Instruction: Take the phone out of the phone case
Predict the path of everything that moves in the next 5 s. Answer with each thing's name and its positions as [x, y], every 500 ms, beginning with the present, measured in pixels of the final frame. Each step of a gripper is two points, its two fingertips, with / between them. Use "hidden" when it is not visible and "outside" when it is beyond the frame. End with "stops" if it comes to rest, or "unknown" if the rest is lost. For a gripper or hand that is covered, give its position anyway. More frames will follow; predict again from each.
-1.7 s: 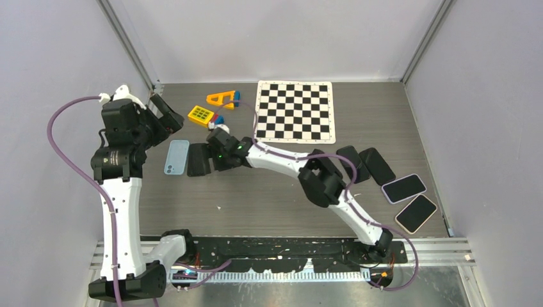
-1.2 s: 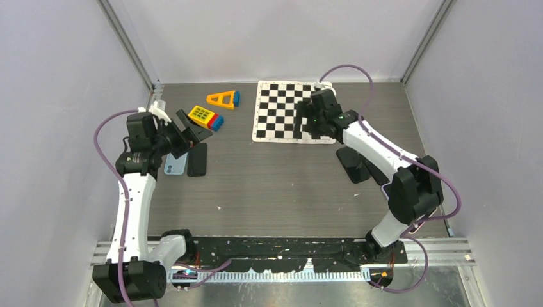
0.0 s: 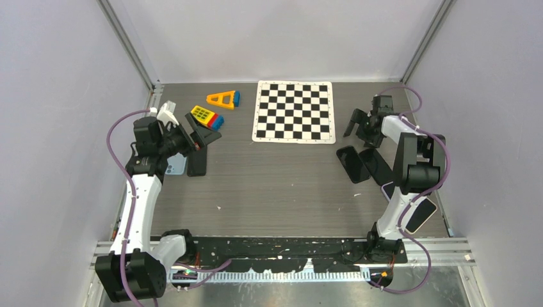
black-screen smartphone: [353, 165] [352, 171] [351, 178] [349, 180] [347, 181] [347, 181] [347, 181] [344, 181] [342, 181] [342, 181] [310, 172]
black phone case: [353, 165] [352, 171] [351, 178] [349, 180] [347, 181] [347, 181] [347, 181] [344, 181] [342, 181] [342, 181] [310, 172]
robot's left gripper: [205, 142]/[220, 133] [204, 143]/[220, 135] [202, 145]/[218, 135] [200, 147]/[217, 137] [201, 147]/[217, 137] [201, 147]/[217, 137] [201, 147]/[217, 137] [200, 147]/[217, 137] [198, 150]/[215, 139] [194, 154]/[212, 142] [211, 155]/[224, 143]
robot's right gripper: [344, 136]/[363, 145] [337, 144]/[355, 152] [337, 161]/[358, 169] [343, 169]/[362, 183] [330, 180]/[351, 193] [346, 165]/[368, 178] [346, 173]/[365, 187] [336, 178]/[355, 191] [331, 180]/[353, 189] [333, 180]/[352, 187] [310, 173]/[327, 179]

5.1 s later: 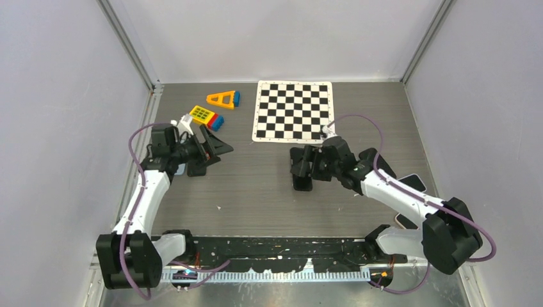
black-screen smartphone: [301, 169] [256, 166] [240, 162] [232, 161] [230, 159] [228, 157] [230, 134] [214, 124] [215, 124] stops
black phone case: [301, 169] [256, 166] [240, 162] [232, 161] [230, 159] [228, 157] [230, 134] [214, 124] [215, 124] stops
robot's left gripper: [221, 158]/[232, 148] [230, 155]/[241, 147] [228, 154]/[237, 147] [227, 151]/[231, 148] [227, 151]/[230, 149] [227, 147]/[229, 146] [228, 120]/[229, 119] [206, 111]/[207, 110] [207, 113]/[207, 111] [209, 115]/[209, 113] [214, 116]/[214, 114]
robot's right gripper: [293, 171]/[309, 174] [247, 171]/[263, 167] [231, 165]/[246, 161] [221, 168]/[236, 164] [219, 168]/[234, 163] [227, 165]/[244, 160] [251, 159]/[261, 158] [236, 152]/[243, 153] [232, 144]/[234, 144] stops

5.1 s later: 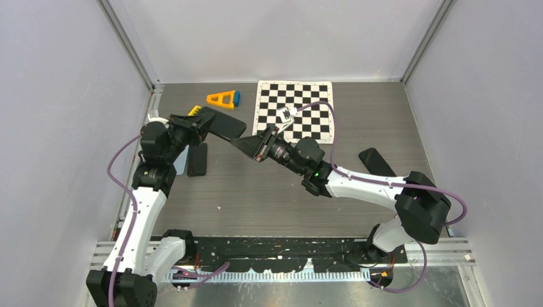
black-screen smartphone: [220, 125] [226, 126] [231, 127] [233, 126] [230, 125] [231, 131] [232, 129] [235, 132] [235, 134] [235, 134] [230, 128]
black phone case: [220, 125] [226, 126] [231, 127] [233, 126] [230, 125] [231, 131] [232, 129] [235, 132] [235, 134] [235, 134] [230, 128]
robot's left gripper: [214, 116]/[214, 114] [219, 120]/[218, 117] [226, 117]/[226, 115] [230, 115]/[230, 113] [227, 113]/[227, 112] [227, 122]/[227, 120] [227, 122]/[226, 120] [230, 123]/[229, 121] [229, 123]/[229, 121] [229, 124]/[229, 122] [227, 119]/[226, 117]
robot's right gripper: [233, 141]/[234, 141] [240, 146]/[241, 145] [247, 159]/[257, 155] [239, 149]/[244, 149] [237, 146]/[238, 146] [239, 148]/[241, 147] [238, 146]/[241, 145] [247, 159]/[254, 157] [239, 157]/[247, 153] [237, 153]/[244, 151] [235, 147]/[236, 146]

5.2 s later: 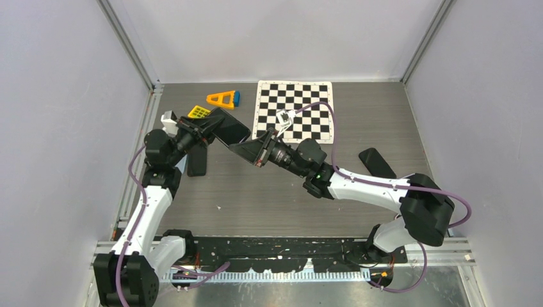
black-screen smartphone: [227, 127] [230, 131] [233, 135] [234, 140] [233, 145] [232, 149] [231, 150] [231, 147] [235, 149] [240, 150] [240, 143]
black phone case: [227, 127] [230, 131] [233, 135] [234, 140] [233, 145] [232, 149] [231, 150] [231, 147] [235, 149] [240, 150] [240, 143]
robot's left gripper: [225, 119]/[224, 117] [223, 119]/[222, 116] [233, 130]/[232, 127] [233, 125]/[233, 124] [237, 135]/[238, 135] [237, 136]/[238, 136] [237, 138]/[237, 138] [237, 135]/[237, 135] [240, 128]/[240, 128] [244, 137]/[245, 135] [240, 129]/[240, 126]
robot's right gripper: [232, 146]/[234, 146] [230, 147]/[233, 144] [249, 167]/[249, 167] [259, 166]/[271, 152] [250, 170]/[253, 164] [245, 171]/[245, 169] [245, 178]/[246, 172] [246, 174]/[246, 174] [245, 168]/[246, 167] [260, 161]/[261, 160] [257, 160]/[269, 148]

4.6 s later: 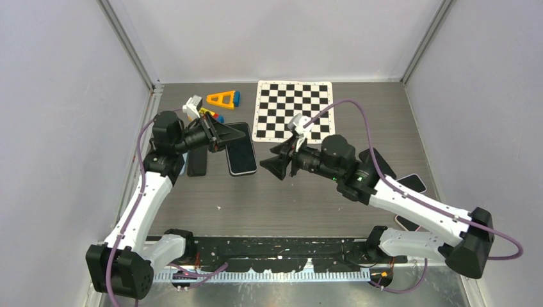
black-screen smartphone: [240, 149] [240, 141] [234, 137] [231, 135] [232, 128] [242, 136] [243, 138] [243, 138] [245, 137] [244, 134] [243, 132]
black phone case: [240, 149] [240, 141] [234, 138] [231, 135] [232, 129] [242, 137] [243, 139] [243, 138] [245, 138] [244, 135] [242, 134]
robot's left gripper: [244, 135]/[244, 133] [237, 130]/[237, 127] [229, 128]/[228, 125] [225, 126]/[224, 123] [224, 117]/[224, 115] [243, 124]/[243, 122] [238, 124]/[238, 122] [236, 132]/[236, 129] [241, 129]/[240, 126] [240, 127]/[239, 124] [237, 125]/[236, 123]
robot's right gripper: [261, 162]/[271, 150] [253, 157]/[257, 153] [246, 151]/[250, 149] [243, 143]/[250, 142] [244, 137]/[249, 141] [240, 138]/[246, 141] [268, 135]/[273, 137] [263, 146]/[264, 146] [255, 151]/[256, 150] [254, 144]/[256, 145] [253, 140]/[256, 145]

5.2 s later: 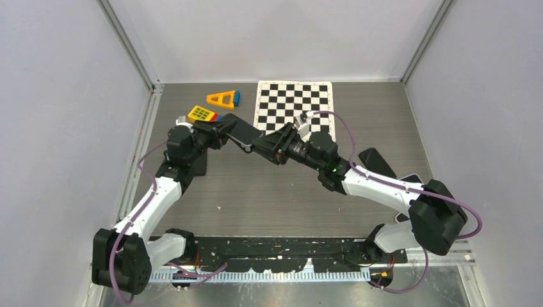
black-screen smartphone: [242, 131] [243, 133] [245, 135] [248, 128] [250, 124] [250, 124] [251, 130] [256, 140] [264, 148] [260, 153] [249, 151]
black phone case: [241, 133] [243, 134] [245, 136] [248, 129] [250, 126] [250, 127] [243, 132] [236, 145] [236, 159] stops
robot's left gripper: [236, 123]/[236, 120] [246, 124]/[246, 122] [245, 123]/[246, 121] [242, 146]/[249, 140] [244, 149]/[249, 146] [246, 147]/[249, 145] [245, 147]/[245, 147] [231, 160]/[232, 160] [231, 167]/[232, 167] [216, 173]/[230, 168] [206, 152]/[224, 147]
robot's right gripper: [253, 140]/[255, 147] [252, 135]/[253, 139] [251, 140]/[251, 141] [256, 130]/[256, 131] [256, 129]/[255, 130] [254, 130]/[254, 132] [254, 130]/[254, 132] [261, 147]/[261, 148] [266, 153]/[267, 154] [263, 160]/[264, 160] [251, 156]/[252, 156]

